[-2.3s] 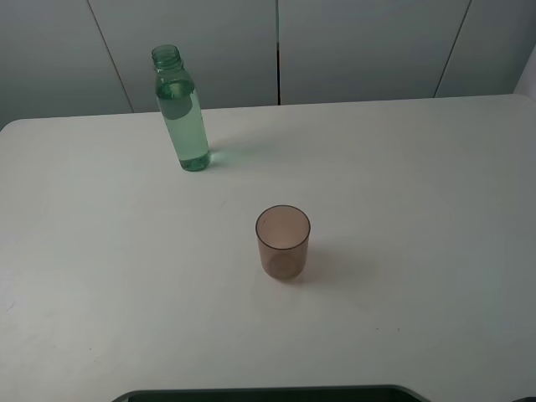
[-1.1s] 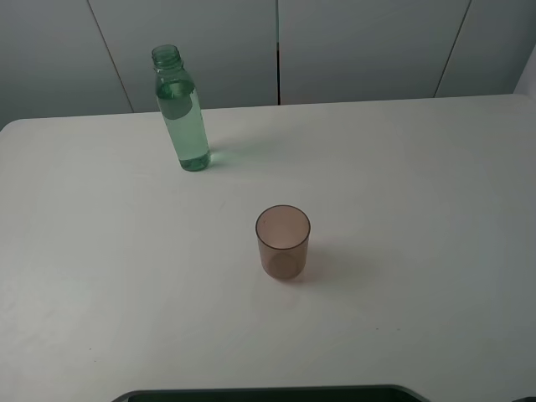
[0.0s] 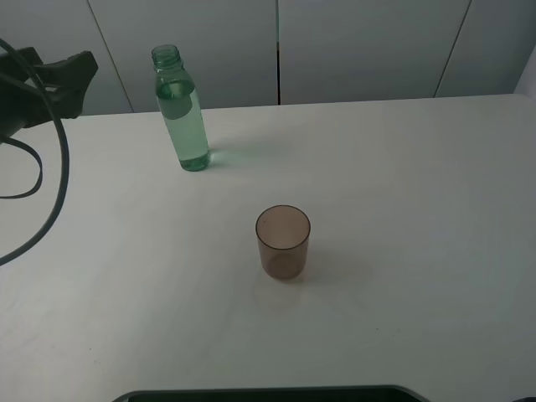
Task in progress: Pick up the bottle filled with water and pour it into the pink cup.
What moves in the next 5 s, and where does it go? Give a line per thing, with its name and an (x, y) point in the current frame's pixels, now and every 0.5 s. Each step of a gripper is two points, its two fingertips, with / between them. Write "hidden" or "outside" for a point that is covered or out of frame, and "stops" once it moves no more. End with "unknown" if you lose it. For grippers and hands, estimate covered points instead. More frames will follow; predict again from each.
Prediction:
green translucent water bottle: (181, 110) (181, 110) (181, 110) (181, 110) (181, 110) (181, 109) (183, 107) (187, 104) (190, 105) (193, 106) (196, 87)
black robot gripper: (94, 59)/(36, 52) (137, 110)/(90, 98) (161, 117)/(119, 102) (173, 109)/(134, 93) (193, 111)/(155, 97) (210, 110)/(174, 96) (217, 112)/(181, 97) (219, 111)/(187, 99) (221, 114)/(190, 100) (225, 116)/(195, 101) (230, 100)/(201, 83)

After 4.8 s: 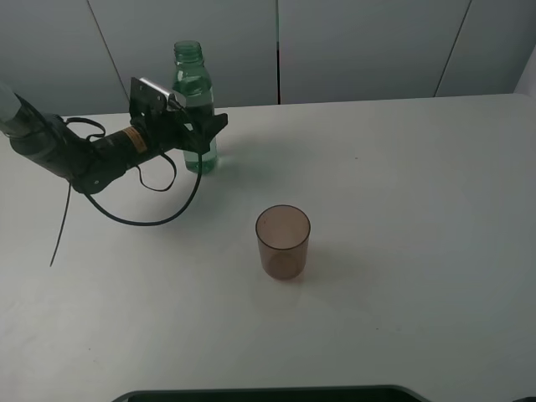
green translucent water bottle: (195, 106) (198, 68) (209, 73) (211, 74) (220, 85) (235, 102) (242, 113) (249, 125) (262, 141) (265, 150) (266, 154)
black robot gripper: (227, 118)/(198, 101) (234, 83)/(204, 66) (245, 97)/(217, 71) (243, 104)/(217, 69) (244, 119)/(222, 75) (252, 134)/(234, 84) (256, 142)/(244, 90) (262, 153)/(259, 102) (268, 165)/(278, 115) (264, 169)/(281, 122) (263, 170)/(283, 124)

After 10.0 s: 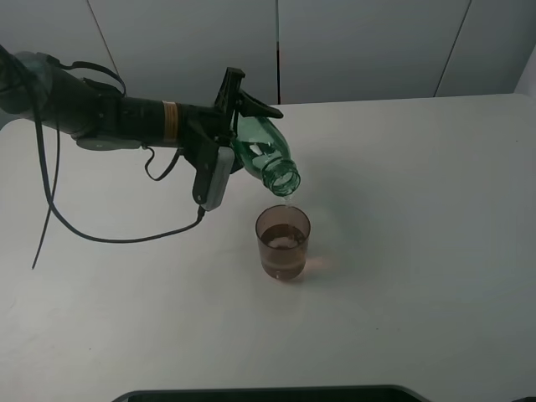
green translucent water bottle: (265, 153) (271, 123) (250, 35) (208, 33) (170, 61) (153, 77) (161, 87) (165, 90) (166, 90) (165, 91) (162, 93)
black robot gripper: (260, 160)/(283, 116) (269, 143)/(288, 89) (284, 67)/(243, 28) (242, 37)/(202, 24) (203, 65)/(165, 60) (183, 83)/(147, 81) (190, 92)/(155, 89) (197, 90)/(153, 87) (198, 78)/(148, 74) (188, 30)/(132, 28) (181, 0)/(121, 0)

